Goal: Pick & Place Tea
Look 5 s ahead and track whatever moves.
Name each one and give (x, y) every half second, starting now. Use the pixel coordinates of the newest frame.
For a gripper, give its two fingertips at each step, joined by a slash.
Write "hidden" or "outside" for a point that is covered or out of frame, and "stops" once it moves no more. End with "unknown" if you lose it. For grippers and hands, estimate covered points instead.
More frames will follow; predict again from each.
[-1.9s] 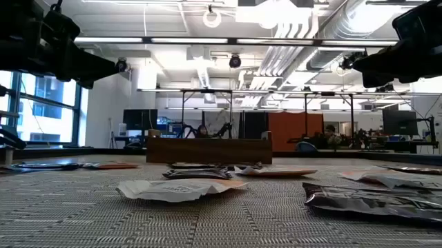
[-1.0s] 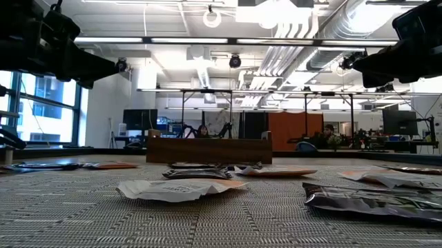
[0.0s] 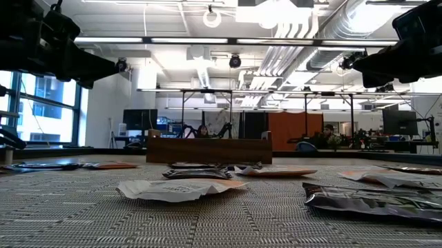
robot's left gripper: (117, 71)/(112, 67) (117, 71)/(112, 67) (117, 65)/(113, 61) (117, 59)/(112, 55) (115, 58)/(108, 53) (119, 62)/(115, 58) (119, 61)/(115, 57) (121, 64)/(118, 61) (121, 49)/(120, 44) (137, 79)/(137, 75) (142, 76)/(143, 73)
robot's right gripper: (355, 68)/(355, 68) (355, 68)/(355, 68) (355, 68)/(355, 68) (355, 68)/(355, 68) (350, 60)/(350, 60) (342, 57)/(342, 57) (338, 47)/(338, 47) (339, 54)/(337, 59) (334, 75)/(332, 80) (381, 136)/(378, 137) (397, 164)/(389, 162)

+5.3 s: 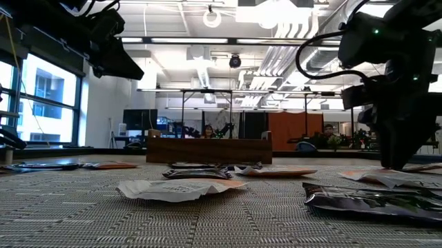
orange tea bag: (415, 168) (414, 163) (323, 118) (252, 110) (242, 127) (244, 139) hidden hidden hidden hidden hidden
robot's left gripper: (142, 76)/(143, 73) (141, 77)/(143, 74) (141, 78)/(142, 75) (142, 76)/(143, 73) (141, 77)/(143, 74) (141, 77)/(143, 74) (141, 77)/(143, 74) (142, 77)/(143, 74) (114, 120)/(115, 115) (82, 152)/(86, 146) (79, 150)/(83, 143)
robot's right gripper: (405, 179)/(395, 176) (401, 180)/(401, 179) (313, 123)/(313, 123) (233, 87)/(233, 86) (233, 119)/(233, 119) (237, 129)/(237, 129) (234, 128)/(237, 124) (216, 47)/(218, 49) (214, 66)/(215, 68) (210, 93)/(212, 94) (210, 93)/(212, 94)

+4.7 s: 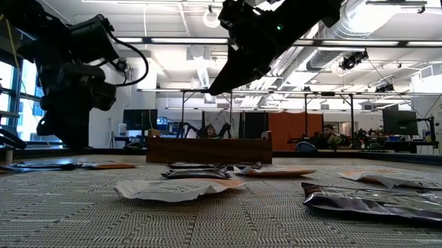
orange tea bag: (108, 165) (108, 165) (108, 165) (108, 165) (107, 154) (144, 141) (153, 139) (156, 138) (159, 136) (160, 136) (213, 115)
robot's left gripper: (79, 152)/(84, 145) (81, 150)/(86, 145) (78, 165)/(84, 161) (78, 165)/(83, 161) (79, 164)/(79, 164) (139, 109)/(139, 109) (143, 117)/(143, 117) (151, 111)/(151, 111) (155, 108)/(155, 108) stops
robot's right gripper: (210, 93)/(212, 94) (210, 93)/(212, 94) (210, 93)/(212, 94) (210, 93)/(212, 94) (210, 93)/(212, 94) (211, 95)/(213, 96) (189, 77)/(191, 79) (172, 118)/(175, 122) (171, 125)/(173, 127) (172, 126)/(172, 126) (205, 101)/(205, 101)

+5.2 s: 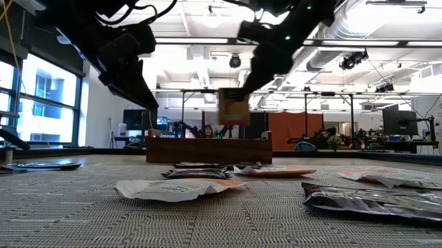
orange tea bag: (233, 107) (240, 122) (247, 138) hidden hidden hidden hidden hidden hidden hidden hidden
orange tea bag: hidden hidden hidden hidden hidden hidden hidden hidden hidden (419, 162) (269, 65)
white and orange tea packet: (179, 189) (179, 189) (179, 189) (179, 189) (179, 189) (179, 189) (179, 189) (179, 189) (176, 189) (161, 185) (161, 185)
purple foil tea packet: (378, 203) (378, 203) (378, 203) (378, 203) (378, 203) (378, 203) (378, 203) (378, 203) (374, 202) (354, 197) (354, 197)
robot's left gripper: (156, 109)/(157, 107) (157, 108)/(158, 107) (157, 108)/(158, 107) (157, 108)/(158, 107) (157, 108)/(158, 107) (157, 108)/(158, 107) (157, 108)/(158, 107) (157, 107)/(158, 106) (157, 108)/(158, 107) (158, 106)/(160, 105) (183, 78)/(185, 74)
robot's right gripper: (241, 97)/(241, 97) (250, 117)/(250, 117) (249, 119)/(249, 119) (235, 104)/(236, 103) (208, 16)/(204, 26) (356, 58)/(344, 77) outside outside outside (426, 153)/(422, 154) (274, 55)/(274, 55)

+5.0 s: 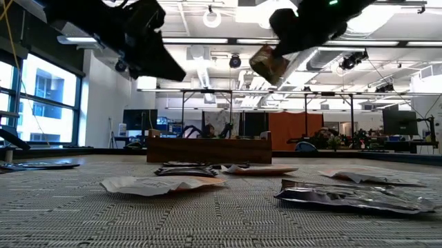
orange tea bag: (269, 65) (234, 59) (224, 45) (220, 40) (215, 37) (223, 52) (234, 72) (243, 91) (249, 105) (243, 124) (239, 132)
robot's left gripper: (183, 78)/(185, 74) (193, 54)/(197, 50) (201, 43)/(205, 39) (207, 33)/(211, 29) (207, 36)/(210, 33) (205, 42)/(205, 42) (209, 65)/(209, 65) (240, 89)/(240, 89) (246, 101)/(246, 101) (238, 117)/(238, 117) (233, 126)/(233, 126)
robot's right gripper: (274, 55)/(274, 55) (240, 55)/(241, 55) (232, 43)/(232, 43) (225, 37)/(225, 38) (220, 32)/(221, 33) (224, 49)/(227, 51) (258, 94)/(262, 95) (316, 112)/(318, 111) (317, 112)/(319, 112) (329, 113)/(329, 113) (327, 113)/(328, 113)

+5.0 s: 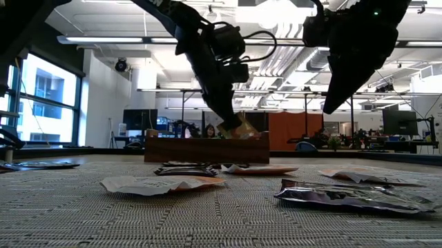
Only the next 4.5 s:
robot's left gripper: (233, 126)/(233, 126) (236, 125)/(237, 124) (201, 87)/(201, 86) (132, 61)/(132, 58) (49, 89)/(44, 82) outside outside outside outside outside
robot's right gripper: (327, 113)/(328, 113) (325, 112)/(326, 112) (294, 95)/(295, 95) (266, 86)/(269, 87) (234, 74)/(237, 77) (240, 85)/(242, 88) (239, 84)/(242, 87) (239, 83)/(241, 86) (242, 86)/(243, 89) (242, 88)/(244, 91)

